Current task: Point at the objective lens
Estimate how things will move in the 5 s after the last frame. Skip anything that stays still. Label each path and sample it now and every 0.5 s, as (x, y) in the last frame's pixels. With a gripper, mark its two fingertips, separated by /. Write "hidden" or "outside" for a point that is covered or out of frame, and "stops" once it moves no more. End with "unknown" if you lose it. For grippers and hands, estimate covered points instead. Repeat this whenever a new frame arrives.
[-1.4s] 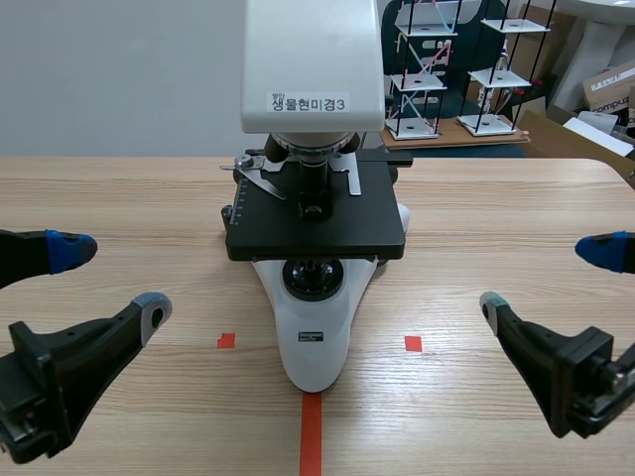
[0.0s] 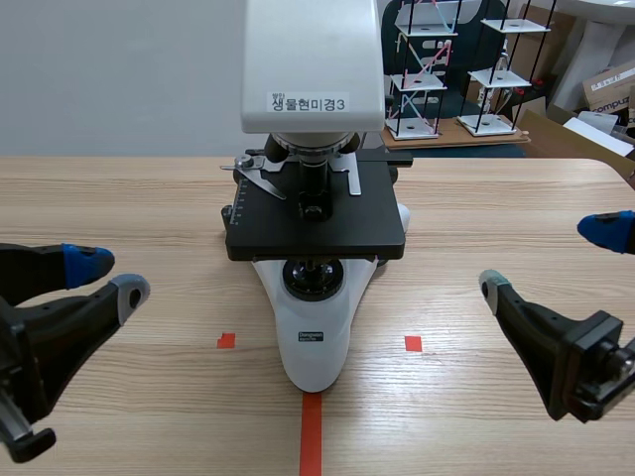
robot's left gripper: (115, 271)/(137, 287) (173, 250)/(173, 250) (217, 213)/(217, 213) (265, 215)/(265, 215) (287, 212)/(287, 212) (295, 199)/(295, 199) stops

